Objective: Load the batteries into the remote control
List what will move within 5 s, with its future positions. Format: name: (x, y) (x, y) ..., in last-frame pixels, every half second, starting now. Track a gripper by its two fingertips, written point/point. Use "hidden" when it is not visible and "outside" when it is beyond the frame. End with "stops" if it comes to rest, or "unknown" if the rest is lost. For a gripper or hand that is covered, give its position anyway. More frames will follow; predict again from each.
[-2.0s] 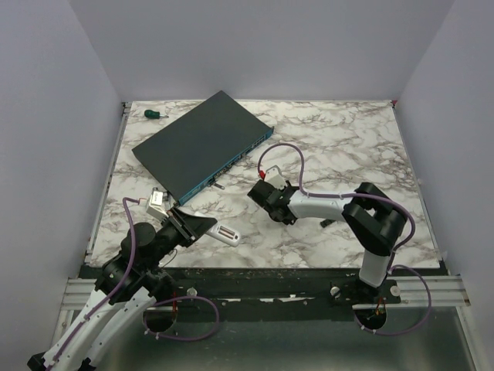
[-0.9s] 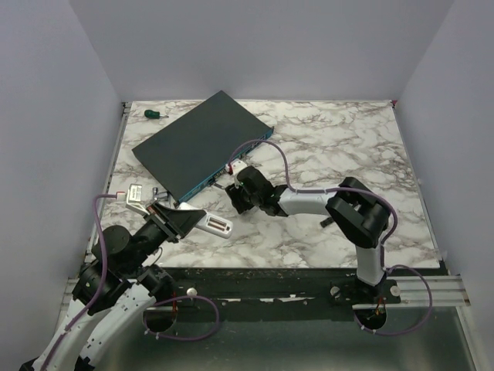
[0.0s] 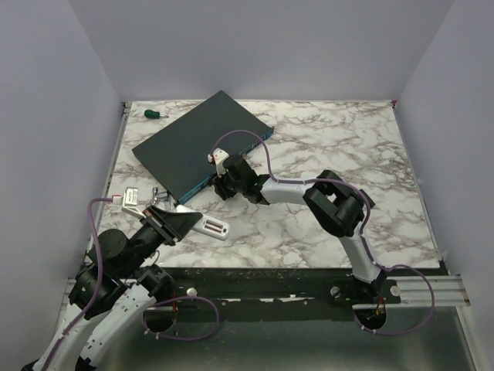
white remote control: (202, 222) (201, 223) (202, 221) (206, 218) (211, 217) (217, 218) (222, 220) (225, 226) (223, 232) (222, 234) (224, 231)
small dark battery: hidden hidden (246, 200) (268, 216) (274, 239) (279, 245) (281, 243) (283, 232) (284, 225) (285, 221) (284, 215)
robot's left gripper: (198, 213)/(200, 212) (196, 214)/(198, 213) (196, 212)/(198, 211) (202, 209)/(205, 208) (207, 209)/(209, 208) (213, 209)/(215, 209) (219, 211)/(220, 213) (222, 216)/(223, 220) (219, 224)/(219, 230) stops
robot's right gripper: (216, 192)/(223, 185) (219, 188)/(220, 187) (249, 207)/(250, 207) (276, 225)/(276, 224) (280, 240)/(280, 239) (283, 245)/(283, 244) (285, 243)/(285, 241) (287, 232)/(287, 231) (287, 225)/(287, 224) (288, 221)/(288, 220) (289, 218)/(290, 217)

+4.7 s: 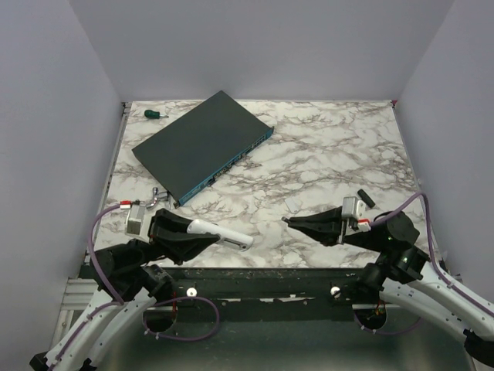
white remote control: (220, 235) (227, 228) (233, 221) (239, 222) (241, 220) stops
small dark battery: (286, 220) (283, 211) (281, 201) (286, 205) hidden (255, 227) (254, 227) (252, 227) (252, 227) (250, 227) hidden
robot's left gripper: (217, 227)/(217, 234) (217, 216)/(217, 221) (229, 212)/(230, 214) (234, 213)/(235, 214) (236, 211)/(236, 212) (239, 212)/(239, 212) stops
robot's right gripper: (289, 221)/(289, 219) (287, 213)/(288, 212) (284, 204)/(284, 203) (287, 208)/(288, 207) (259, 235)/(260, 234) (259, 230)/(259, 229) (258, 231)/(259, 230) (256, 231)/(257, 230) stops

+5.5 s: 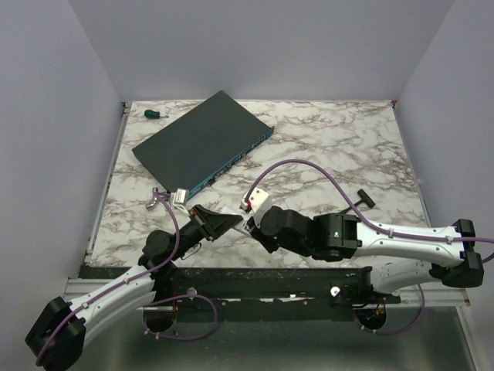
robot's right gripper: (253, 232)/(255, 230) (253, 232)/(255, 230) (254, 232)/(256, 230) (253, 233)/(257, 229) (252, 234)/(257, 228) (250, 234)/(256, 226) (248, 229)/(255, 220) (269, 221)/(271, 220) (268, 233)/(268, 232) (263, 232)/(264, 232) (263, 233)/(263, 232)

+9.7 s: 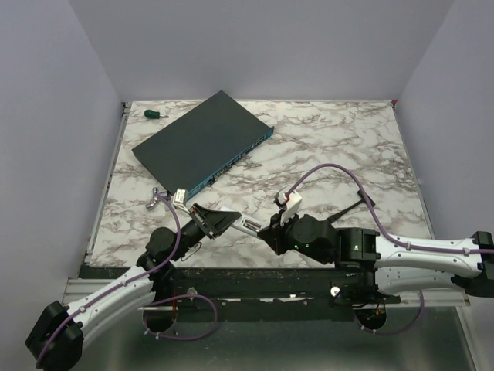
white remote control: (243, 223) (243, 223) (243, 222) (243, 221) (241, 220) (241, 220) (241, 220) (241, 220) (238, 219) (235, 219) (232, 219)
small dark battery: (252, 225) (252, 225) (252, 224) (252, 223) (250, 221) hidden hidden hidden hidden (245, 223) (242, 224)
robot's left gripper: (239, 213)/(239, 212) (239, 213)/(239, 212) (239, 213)/(239, 212) (238, 212)/(238, 211) (237, 211)/(238, 211) (236, 210)/(237, 210) (237, 211)/(238, 211) (239, 213)/(240, 214) (239, 213)/(239, 214) (230, 208)/(231, 209) (227, 210)/(227, 210)
robot's right gripper: (259, 231)/(259, 231) (259, 231)/(259, 230) (259, 230)/(259, 230) (258, 227)/(259, 227) (257, 226)/(258, 225) (255, 225)/(256, 225) (252, 228)/(252, 228) (244, 227)/(244, 227) (266, 212)/(269, 210) (272, 195)/(284, 193) (233, 200)/(250, 189)

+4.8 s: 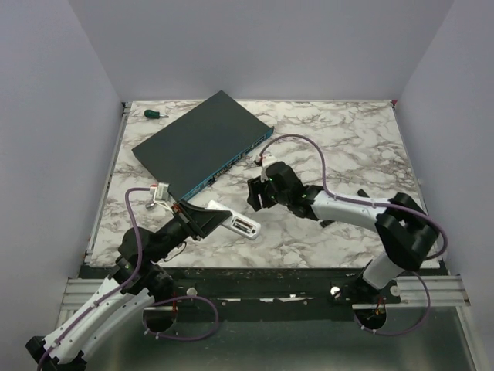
small dark battery: (212, 182) (212, 182) (212, 182) hidden hidden hidden hidden hidden hidden hidden (222, 179)
robot's right gripper: (249, 200)/(263, 193) (223, 201)/(240, 188) (209, 193)/(226, 180) (207, 189)/(220, 179) (210, 187)/(219, 180) (214, 192)/(220, 187) (210, 200)/(226, 187) (203, 191)/(218, 180) (208, 186)/(217, 180) (226, 198)/(234, 193) (250, 221)/(262, 212)

